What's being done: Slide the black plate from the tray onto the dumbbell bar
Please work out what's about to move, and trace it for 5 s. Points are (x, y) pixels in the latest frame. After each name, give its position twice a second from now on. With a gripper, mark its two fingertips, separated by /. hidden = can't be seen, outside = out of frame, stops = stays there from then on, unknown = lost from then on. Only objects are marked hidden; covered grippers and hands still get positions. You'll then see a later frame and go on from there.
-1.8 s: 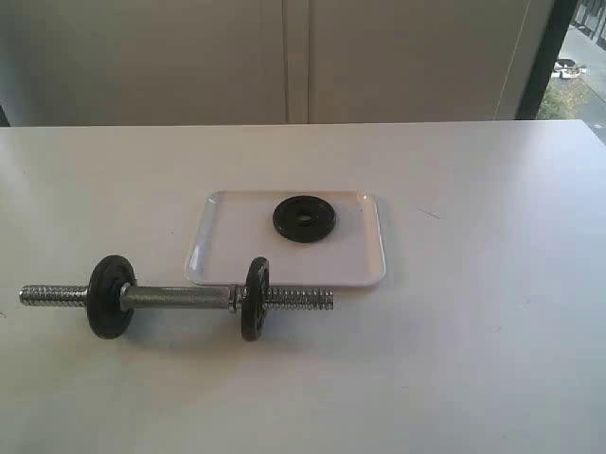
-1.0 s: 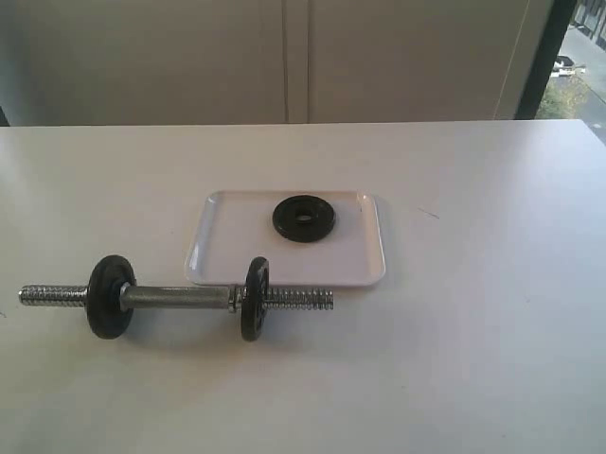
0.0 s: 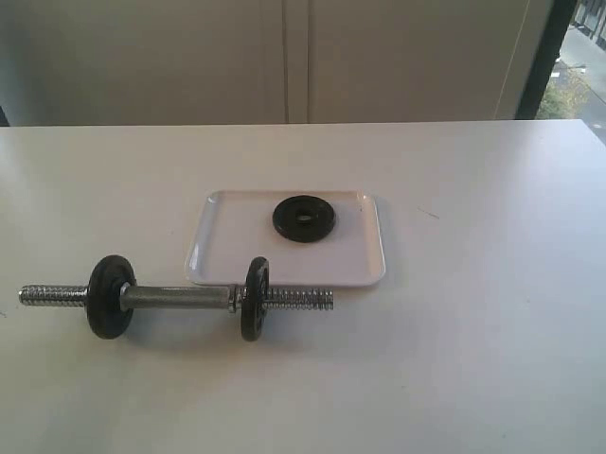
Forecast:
robot's left gripper: outside outside outside (98, 235)/(101, 237) (209, 252)/(210, 256) (209, 263)/(207, 306) (209, 291)/(206, 337) (203, 298)/(198, 344) (196, 296)/(190, 341) (193, 302)/(188, 339) (192, 308)/(190, 335)

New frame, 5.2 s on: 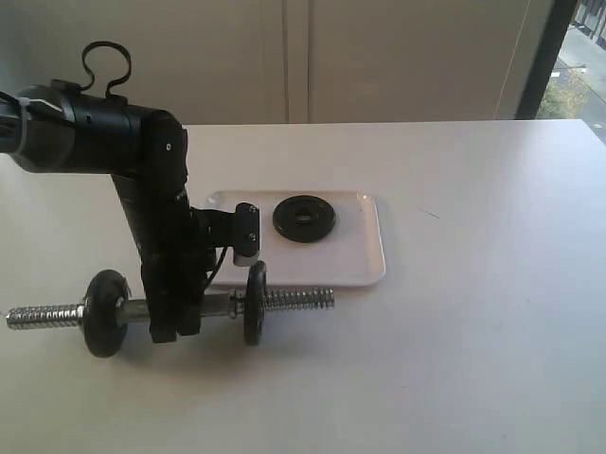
robot's right gripper: outside outside outside outside outside (359, 103)/(359, 103) (294, 179)/(321, 170) (262, 186)/(329, 169) (264, 218)/(327, 202) (274, 230)/(336, 213) (274, 230)/(336, 212)

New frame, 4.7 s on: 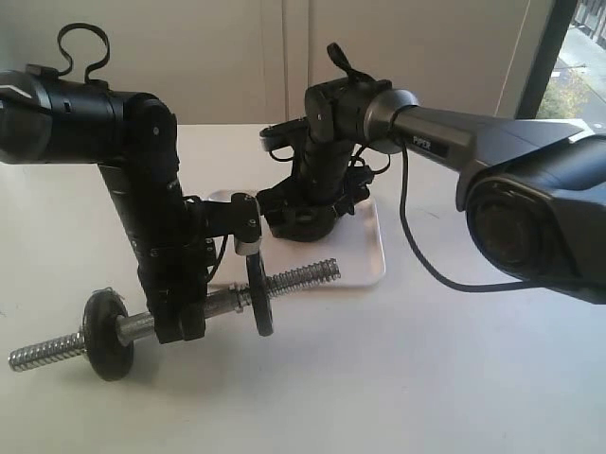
black weight plate: (304, 219) (304, 217) (307, 219) (324, 192) (344, 188) (363, 191) (379, 204) (383, 256) (357, 253) (354, 247) (348, 244)
dumbbell with chrome bar: (177, 314) (177, 314) (177, 314) (177, 314) (178, 314) (179, 314) (181, 314) (187, 315) (193, 311) (193, 311) (188, 312)
robot's left gripper: (195, 312)/(197, 338) (195, 312)/(197, 338) (195, 312)/(197, 338) (195, 312)/(197, 338) (195, 312)/(197, 338) (195, 312)/(197, 338) (199, 312)/(202, 337) (204, 313)/(208, 338) (206, 309)/(211, 334) (207, 310)/(211, 335) (198, 311)/(202, 337)
robot's right gripper: (274, 231)/(336, 213) (273, 228)/(335, 211) (279, 232)/(336, 215) (293, 206)/(353, 191) (325, 164)/(388, 158) (338, 147)/(391, 168) (349, 185)/(386, 222) (359, 223)/(388, 268) (335, 216)/(363, 263) (326, 213)/(354, 260) (315, 215)/(345, 261)

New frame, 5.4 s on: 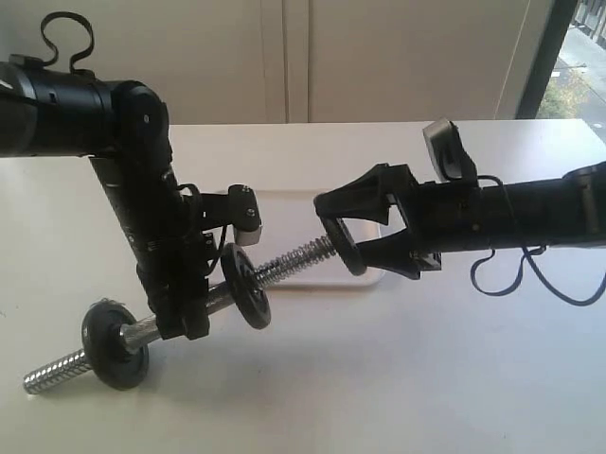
black weight plate: (343, 242) (360, 232) (365, 236) (348, 249) (346, 262) (322, 272) (306, 279) (300, 282) (296, 282) stops
dumbbell with chrome bar: (185, 313) (188, 314) (189, 314) (189, 314) (188, 316) (196, 316) stops
robot's left gripper: (199, 311)/(203, 336) (203, 313)/(208, 338) (204, 313)/(209, 338) (205, 313)/(209, 338) (205, 315)/(209, 339) (207, 315)/(211, 339) (215, 315)/(219, 339) stops
robot's right gripper: (314, 210)/(345, 254) (316, 200)/(346, 243) (340, 204)/(370, 246) (320, 217)/(352, 257) (320, 229)/(351, 271) (293, 236)/(326, 278) (268, 250)/(306, 289) (266, 252)/(305, 291) (266, 253)/(304, 291) (263, 254)/(304, 292) (263, 259)/(304, 295)

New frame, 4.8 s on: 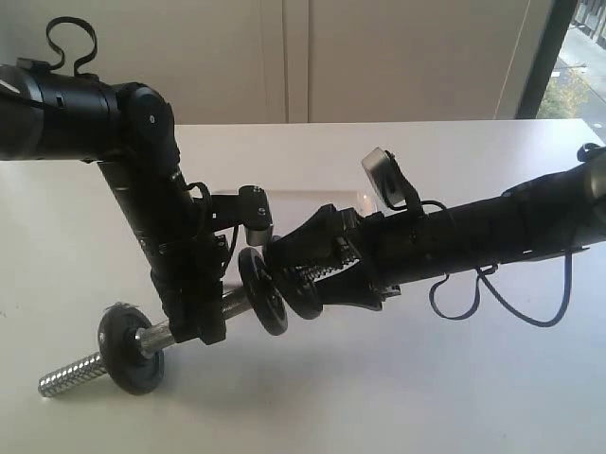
black weight plate: (294, 280) (293, 279) (294, 278) (279, 288) (279, 289) (279, 289) (279, 291) (285, 299) (290, 308) (294, 318) (294, 317)
dumbbell with chrome bar: (200, 317) (200, 317) (200, 317) (199, 319) (198, 319) (198, 319) (199, 320) (202, 320) (203, 325) stops
robot's left gripper: (215, 316)/(219, 340) (215, 316)/(219, 340) (215, 317)/(219, 341) (216, 315)/(220, 340) (216, 315)/(221, 339) (215, 315)/(220, 339) (216, 315)/(220, 340) (222, 319)/(224, 344) (229, 333)/(233, 357) (228, 334)/(231, 359) (236, 320)/(243, 358)
robot's right gripper: (263, 258)/(304, 294) (263, 262)/(305, 294) (265, 272)/(308, 290) (271, 260)/(309, 280) (297, 252)/(333, 275) (345, 238)/(372, 262) (359, 242)/(359, 242) (358, 237)/(358, 237) stops

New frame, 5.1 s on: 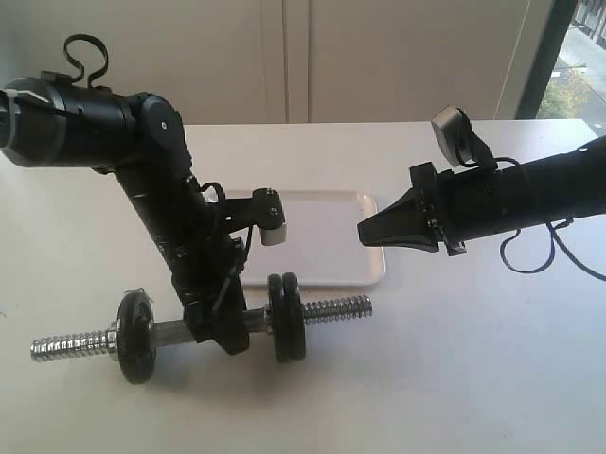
robot's left gripper: (235, 320)/(242, 358) (225, 314)/(232, 353) (187, 266)/(206, 302) (142, 205)/(145, 207) (61, 209)/(65, 212) (46, 209)/(50, 212) (47, 208)/(50, 211) (45, 207)/(49, 210) outside stops
robot's right gripper: (358, 237)/(358, 237) (358, 237)/(358, 237) (355, 226)/(355, 226) (358, 196)/(358, 196) (407, 158)/(407, 158) (502, 84)/(502, 84) (513, 89)/(514, 89) stops

